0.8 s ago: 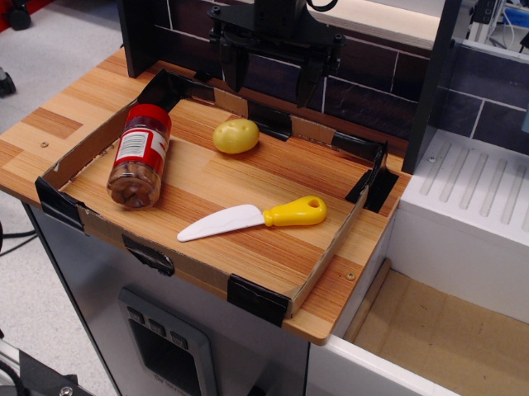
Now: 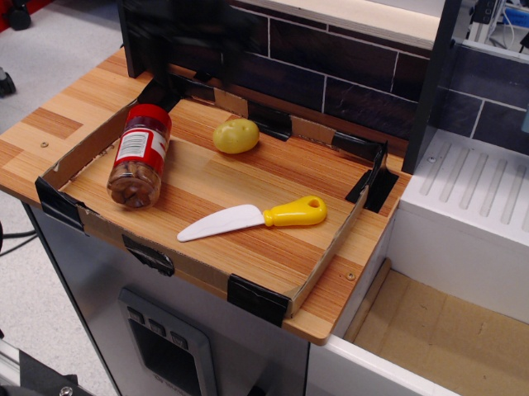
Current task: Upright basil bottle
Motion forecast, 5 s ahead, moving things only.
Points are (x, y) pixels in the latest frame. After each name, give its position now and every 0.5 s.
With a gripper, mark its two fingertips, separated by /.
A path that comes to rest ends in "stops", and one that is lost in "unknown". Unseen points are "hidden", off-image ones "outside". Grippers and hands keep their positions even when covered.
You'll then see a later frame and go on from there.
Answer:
red-capped spice bottle: (140, 157) (140, 157) (140, 157) (140, 157) (141, 158) (143, 159) (143, 144) (141, 104) (129, 110) (124, 118) (125, 120)
black robot gripper: (159, 74)/(226, 80) (127, 75)/(189, 79) (119, 94)/(177, 99) (119, 112)/(176, 117) (122, 122)/(178, 128) (126, 131)/(180, 139) (124, 119)/(178, 126) (112, 73)/(167, 80) (104, 70)/(161, 77) outside outside

